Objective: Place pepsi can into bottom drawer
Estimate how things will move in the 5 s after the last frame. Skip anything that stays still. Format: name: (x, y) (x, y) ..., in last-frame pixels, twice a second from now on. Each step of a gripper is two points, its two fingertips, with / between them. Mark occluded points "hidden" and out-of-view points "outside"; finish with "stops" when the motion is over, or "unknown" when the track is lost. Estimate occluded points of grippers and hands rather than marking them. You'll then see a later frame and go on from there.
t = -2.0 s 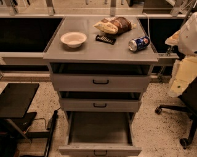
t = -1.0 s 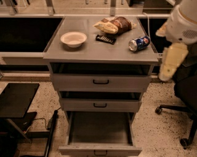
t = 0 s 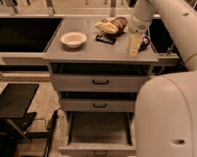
robot gripper with yellow fingers: (132, 57)/(124, 30) (131, 55)/(126, 26) (138, 54)/(135, 25) (142, 50)/(142, 20) (142, 52)/(142, 22) (139, 56)/(138, 27) (135, 59)/(135, 32) (135, 60)/(135, 33) (134, 62)/(135, 35) stops

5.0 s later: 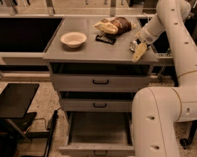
blue Pepsi can: (141, 44) (142, 47) (143, 40) (145, 26) (148, 34) (142, 45) (143, 47) (149, 60) (154, 73) (121, 111) (99, 131)
robot gripper with yellow fingers: (134, 61)/(135, 36) (132, 57)/(133, 41) (131, 46)/(132, 34) (130, 33)/(131, 22) (133, 39)/(131, 33) (129, 43)/(130, 37) (130, 43)/(130, 38) (134, 54)/(134, 50) (138, 65)/(136, 61) (134, 63)/(132, 60) (126, 69)/(123, 66)

